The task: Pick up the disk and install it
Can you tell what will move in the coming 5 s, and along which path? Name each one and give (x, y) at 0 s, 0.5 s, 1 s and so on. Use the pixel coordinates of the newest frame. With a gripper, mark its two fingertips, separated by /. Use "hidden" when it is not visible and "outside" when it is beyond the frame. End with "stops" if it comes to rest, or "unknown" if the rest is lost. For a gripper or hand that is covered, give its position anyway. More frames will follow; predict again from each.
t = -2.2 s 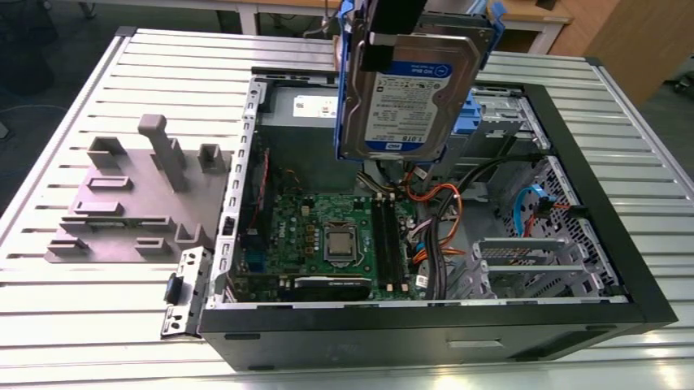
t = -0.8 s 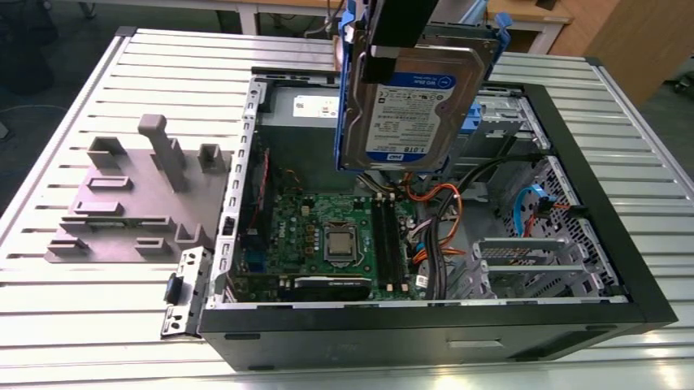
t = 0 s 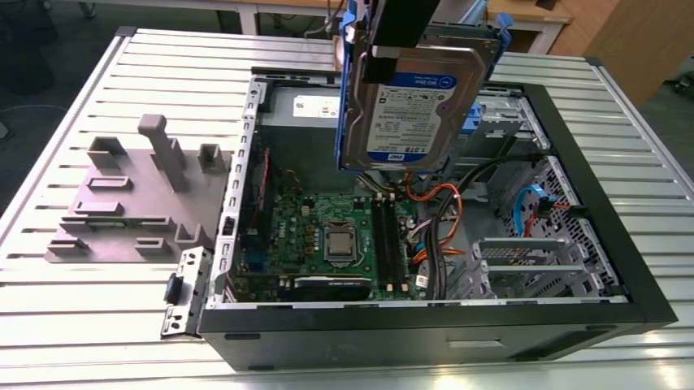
hard drive in blue caddy: (413, 97) (415, 103) (417, 105) (418, 106) (418, 106) (418, 108) (418, 111) (423, 117) (431, 125) (436, 129) (439, 130)
gripper: (372, 56)/(374, 77) (373, 59)/(376, 81) (374, 64)/(376, 86) (374, 64)/(376, 86) (374, 64)/(376, 86) (374, 66)/(377, 88) (374, 71)/(377, 94) (375, 77)/(377, 102) (381, 86)/(383, 111) (395, 89)/(398, 115) (396, 89)/(399, 115)

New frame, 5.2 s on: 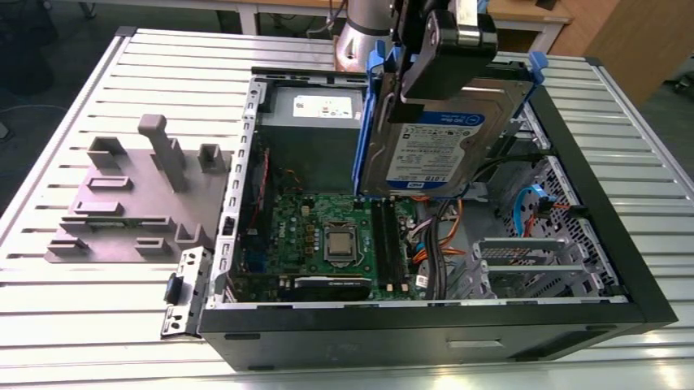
hard drive in blue caddy: (440, 130) (441, 130) (442, 130) (442, 130) (443, 132) (445, 137) (448, 145) (465, 151) (483, 157) (498, 163) (504, 170)
gripper: (396, 89)/(399, 115) (396, 89)/(400, 115) (397, 89)/(401, 115) (397, 89)/(401, 115) (397, 90)/(401, 115) (398, 96)/(402, 122) (401, 107)/(405, 135) (419, 113)/(424, 141) (446, 119)/(453, 146) (458, 127)/(465, 155) (461, 136)/(469, 165)

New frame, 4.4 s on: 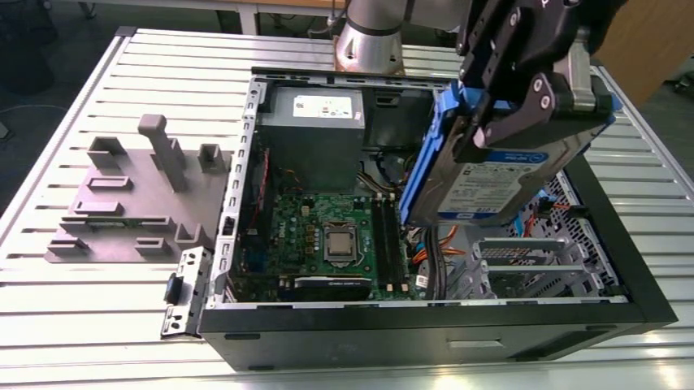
hard drive in blue caddy: (497, 161) (503, 168) (512, 174) (524, 179) (535, 183) (547, 188) (561, 193) (573, 197) (580, 200) (582, 203) (583, 205)
gripper: (457, 125)/(464, 153) (460, 134)/(468, 163) (469, 139)/(477, 168) (480, 143)/(489, 173) (490, 149)/(500, 179) (509, 155)/(519, 184) (527, 159)/(538, 188) (541, 163)/(553, 192) (547, 168)/(559, 197) (555, 172)/(567, 201) (559, 176)/(571, 205)

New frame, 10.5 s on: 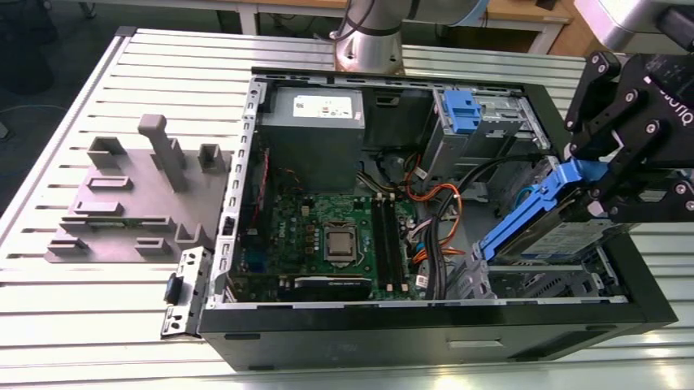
hard drive in blue caddy: (582, 212) (538, 247) (512, 268) stops
gripper: (560, 186)/(572, 214) (558, 180)/(575, 221) (552, 187)/(569, 228) (549, 201)/(560, 228) (547, 216)/(551, 225) (544, 226)/(544, 226) (539, 230)/(540, 230) (539, 230)/(540, 231) (538, 231)/(539, 231) (534, 236)/(534, 236) (532, 237)/(532, 238)

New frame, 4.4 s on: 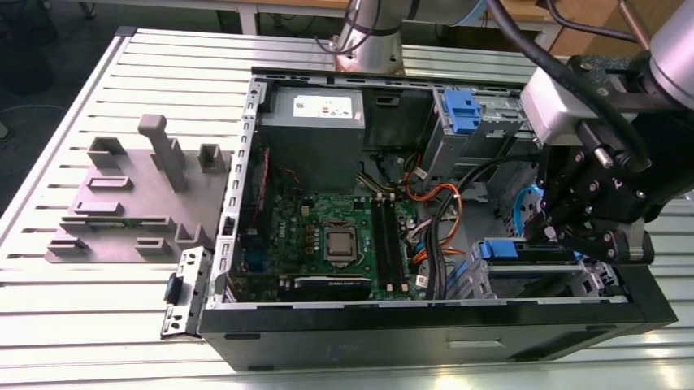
gripper: (535, 235)/(535, 235) (532, 237)/(532, 238) (533, 237)/(533, 238) (533, 237)/(533, 238) (535, 237)/(535, 238) (547, 238)/(547, 239) (559, 239)/(559, 239) (567, 239)/(567, 240) stops

